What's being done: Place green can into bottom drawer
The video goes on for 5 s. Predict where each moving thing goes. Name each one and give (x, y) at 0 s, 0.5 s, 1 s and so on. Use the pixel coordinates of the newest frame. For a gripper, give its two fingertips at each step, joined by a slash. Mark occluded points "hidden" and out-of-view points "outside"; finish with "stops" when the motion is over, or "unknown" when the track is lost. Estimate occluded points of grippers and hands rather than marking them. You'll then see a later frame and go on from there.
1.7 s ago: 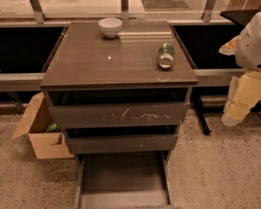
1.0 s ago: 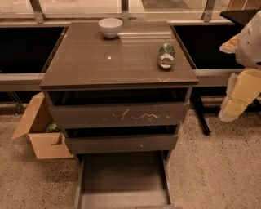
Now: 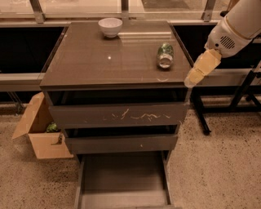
robot gripper: (188, 84)/(206, 47) (180, 77)/(204, 46) (171, 67)/(198, 44) (164, 58)/(194, 42) (161, 53)/(193, 42) (155, 49)/(192, 43) (150, 47)/(190, 46) (147, 48)/(188, 50) (147, 51)/(183, 55) (148, 55)/(178, 59) (151, 57)/(174, 60)

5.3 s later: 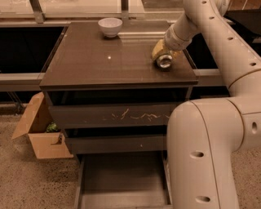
green can: (164, 56) (161, 51) (159, 47) (152, 45) (134, 47) (130, 50) (126, 56) (122, 71) (117, 96) (116, 101) (112, 117)
robot gripper: (154, 58)/(172, 60) (152, 55)/(169, 55) (150, 51)/(166, 51) (143, 49)/(158, 47) (127, 53)/(138, 46) (124, 56)/(134, 48) (120, 62)/(129, 53) (117, 79)/(125, 67) (114, 106)/(120, 91) (113, 111)/(118, 97) (112, 128)/(115, 113)

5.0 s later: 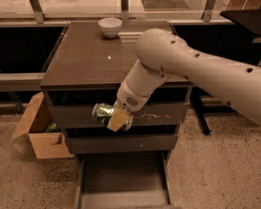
green can: (112, 117) (112, 136) (113, 147) (117, 154) (126, 165) (131, 171) (133, 172) (134, 176) (133, 177) (132, 177) (131, 177)
robot gripper: (112, 128)/(115, 113) (112, 149)/(116, 133) (115, 160)/(117, 143) (118, 167)/(120, 150) (128, 178)/(128, 161) (133, 182)/(131, 163) (134, 183)/(133, 164) (135, 187)/(133, 167) (135, 187)/(133, 169) (133, 186)/(131, 170) (133, 186)/(130, 170)

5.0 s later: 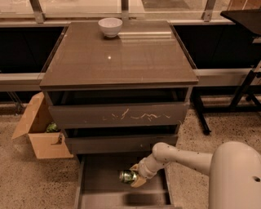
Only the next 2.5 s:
green can: (131, 177) (128, 180) (127, 182) (126, 182) (125, 183) (129, 191)
robot gripper: (133, 186)/(130, 170) (130, 188)/(128, 172) (128, 190)/(126, 175) (127, 191)/(126, 176) (126, 192)/(125, 177) (130, 197)/(127, 172)

